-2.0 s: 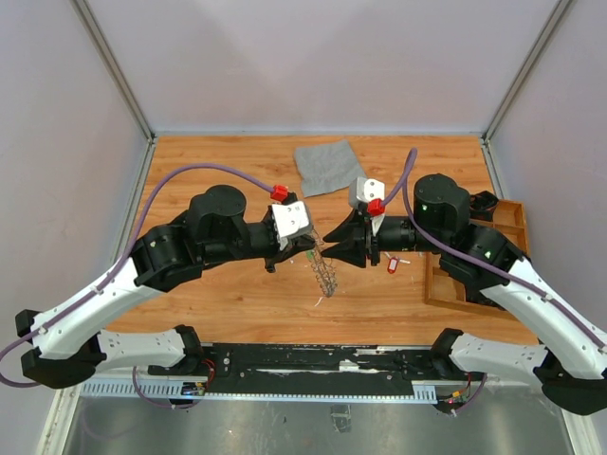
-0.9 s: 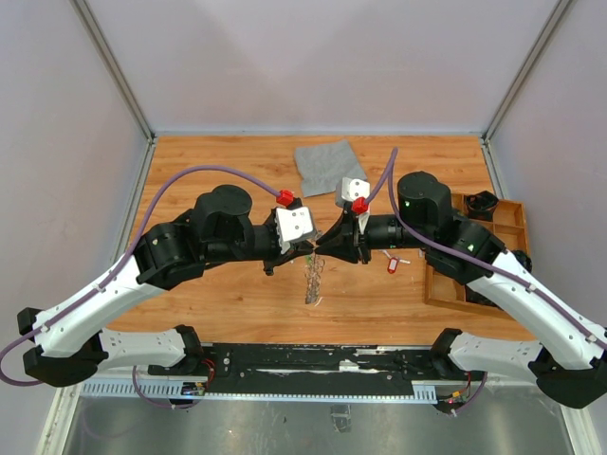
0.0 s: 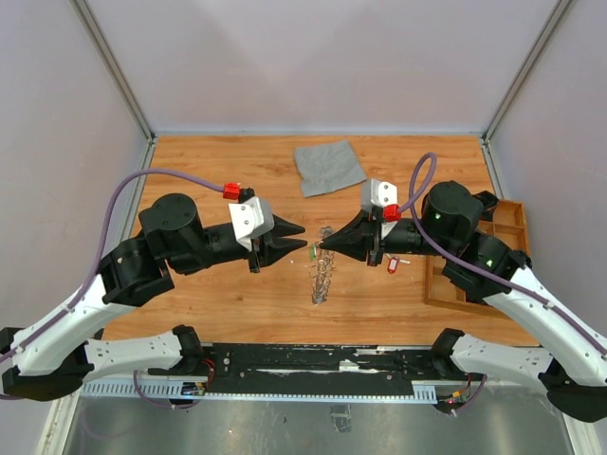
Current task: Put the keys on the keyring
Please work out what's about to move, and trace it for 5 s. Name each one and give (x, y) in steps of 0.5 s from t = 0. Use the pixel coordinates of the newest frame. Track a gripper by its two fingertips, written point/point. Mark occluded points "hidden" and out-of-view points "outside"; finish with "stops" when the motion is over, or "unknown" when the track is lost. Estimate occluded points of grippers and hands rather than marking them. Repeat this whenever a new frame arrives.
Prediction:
key with green tag: (313, 251) (316, 251) (318, 252) (318, 252) (319, 252) (321, 249) (324, 245) (326, 246) (326, 253) stops
robot's left gripper: (305, 231)/(308, 241) (312, 234)/(315, 246) (316, 240)/(317, 245) (317, 242)/(317, 243) (318, 242)/(318, 242) (321, 237)/(321, 237) (323, 233)/(325, 238) (317, 231)/(319, 242) (324, 237)/(325, 249) (328, 240)/(329, 246) (329, 243)/(329, 243)
robot's right gripper: (320, 244)/(320, 244) (321, 240)/(321, 240) (321, 239)/(321, 239) (323, 240)/(323, 239) (326, 240)/(326, 240) (325, 233)/(326, 233) (328, 227)/(328, 227) (331, 237)/(331, 236) stops

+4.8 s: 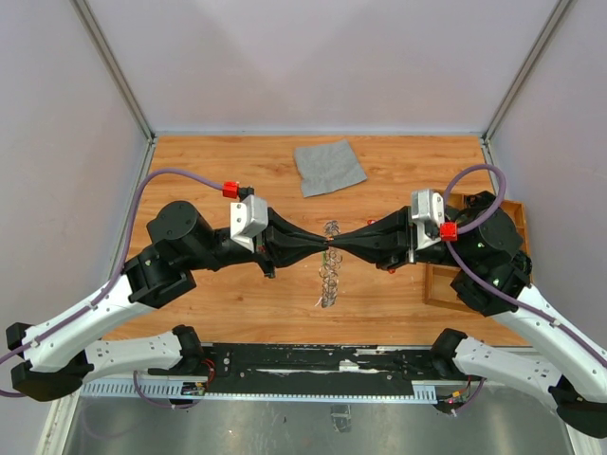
key with green tag: (325, 258) (322, 255) (315, 254) (313, 258) (314, 259) (316, 256) (320, 251) (321, 253) (321, 251) (321, 247) (321, 245)
robot's left gripper: (329, 243)/(329, 244) (328, 243)/(328, 243) (320, 243)/(320, 243) (318, 249)/(318, 249) (318, 250)/(318, 250) (314, 241)/(316, 248) (318, 239)/(320, 249) (320, 243)/(320, 243) (321, 240)/(321, 240) (320, 236)/(320, 236) (322, 235)/(322, 235)
robot's right gripper: (329, 239)/(329, 239) (333, 244)/(334, 233) (336, 241)/(338, 230) (323, 253)/(324, 244) (319, 250)/(319, 248) (325, 247)/(325, 247) (324, 240)/(324, 240) (323, 241)/(323, 241) (326, 238)/(326, 238) (328, 231)/(328, 231) (326, 226)/(326, 226)

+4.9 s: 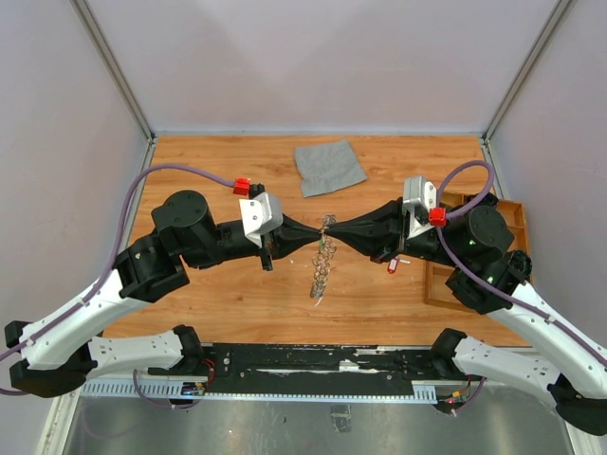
key with green tag: (321, 245) (322, 245) (322, 245) (323, 252) (321, 253) (314, 253) (307, 257) (306, 260) (309, 257) (311, 253) (314, 252)
robot's left gripper: (321, 235)/(321, 235) (319, 234)/(321, 244) (316, 232)/(319, 243) (325, 235)/(327, 244) (327, 240)/(327, 240) (320, 241)/(320, 241) (313, 249)/(313, 249) (312, 251)/(312, 251) (312, 250)/(313, 251) (307, 237)/(310, 248) (310, 240)/(312, 248)
robot's right gripper: (326, 226)/(326, 226) (327, 226)/(327, 225) (327, 232)/(327, 232) (327, 237)/(327, 236) (327, 237)/(327, 236) (331, 240)/(333, 223) (322, 251)/(324, 236) (312, 254)/(313, 243) (313, 250)/(313, 249) (320, 243)/(320, 243) (318, 242)/(318, 241)

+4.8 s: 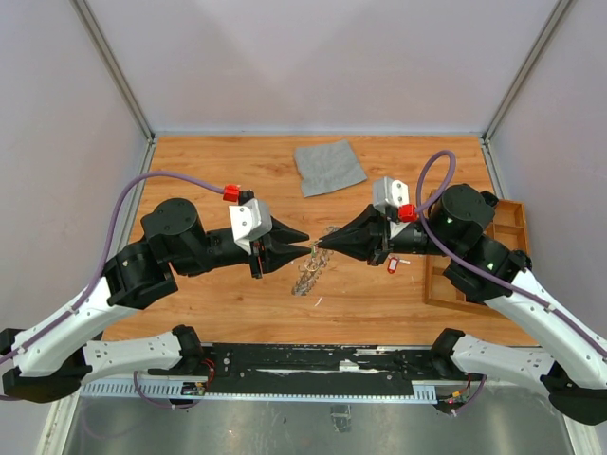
robot's left gripper: (309, 238)/(312, 249) (313, 242)/(314, 247) (313, 244)/(313, 244) (314, 239)/(314, 239) (314, 239)/(314, 239) (306, 231)/(309, 241) (312, 232)/(315, 244) (317, 239)/(318, 242) (319, 241)/(319, 241) (315, 242)/(315, 242) (310, 251)/(310, 251)
robot's right gripper: (318, 243)/(318, 242) (318, 243)/(318, 243) (318, 242)/(318, 242) (317, 236)/(317, 235) (314, 231)/(314, 230) (318, 233)/(318, 233) (318, 236)/(318, 236) (317, 239)/(317, 238) (317, 244)/(318, 233) (321, 248)/(323, 235) (315, 253)/(317, 241)

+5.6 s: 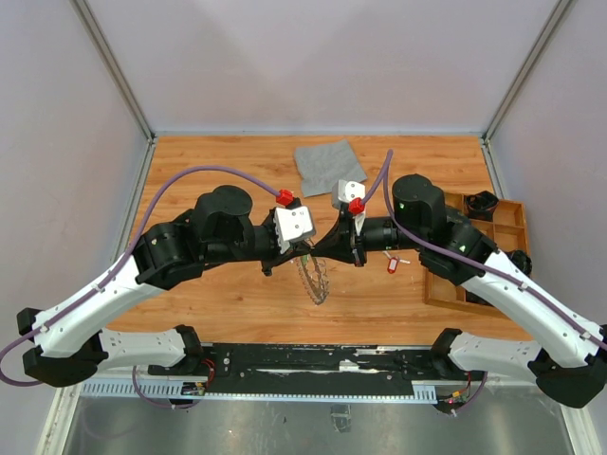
large dark keyring disc with wire loops: (312, 268) (321, 266) (320, 266) (322, 263) (321, 262) (320, 260) (327, 262) (331, 273) (332, 281) (342, 295) (325, 297)
key with green tag: (304, 260) (312, 257) (313, 256) (316, 255) (317, 254) (316, 253) (322, 258) (324, 262) (329, 269) (338, 288) (317, 290)
robot's left gripper: (310, 251)/(310, 251) (310, 241)/(312, 248) (312, 243)/(313, 246) (314, 243)/(314, 243) (316, 244)/(316, 244) (311, 239)/(313, 246) (306, 236)/(310, 246) (305, 239)/(309, 248) (299, 227)/(304, 235) (285, 212)/(292, 218) (278, 213)/(285, 218)
robot's right gripper: (311, 251)/(311, 251) (318, 246)/(318, 246) (318, 246)/(318, 245) (320, 244)/(320, 243) (317, 241)/(317, 240) (321, 239)/(321, 239) (326, 242)/(326, 242) (328, 250)/(328, 250) (330, 259)/(330, 259) (346, 284)/(346, 283) (321, 288)/(321, 287)

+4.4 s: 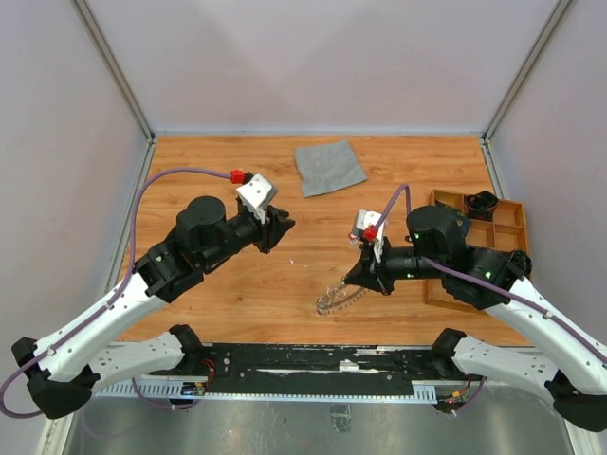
large dark keyring disc with wire loops: (344, 295) (328, 297) (311, 299) (309, 295) stops
key with green tag: (340, 287) (320, 290) (300, 293) stops
robot's left gripper: (288, 214)/(295, 220) (280, 212)/(286, 217) (262, 210)/(270, 215) (257, 215)/(265, 219) (263, 217)/(273, 220) (265, 217)/(275, 220) stops
robot's right gripper: (344, 279)/(344, 279) (329, 293)/(329, 293) (295, 272)/(297, 268) (326, 242)/(338, 233) (353, 252)/(367, 248) (354, 274)/(365, 271) (336, 285)/(343, 280) (328, 300)/(335, 294) (328, 308)/(332, 303) (335, 305)/(336, 304) (339, 301)/(340, 300)

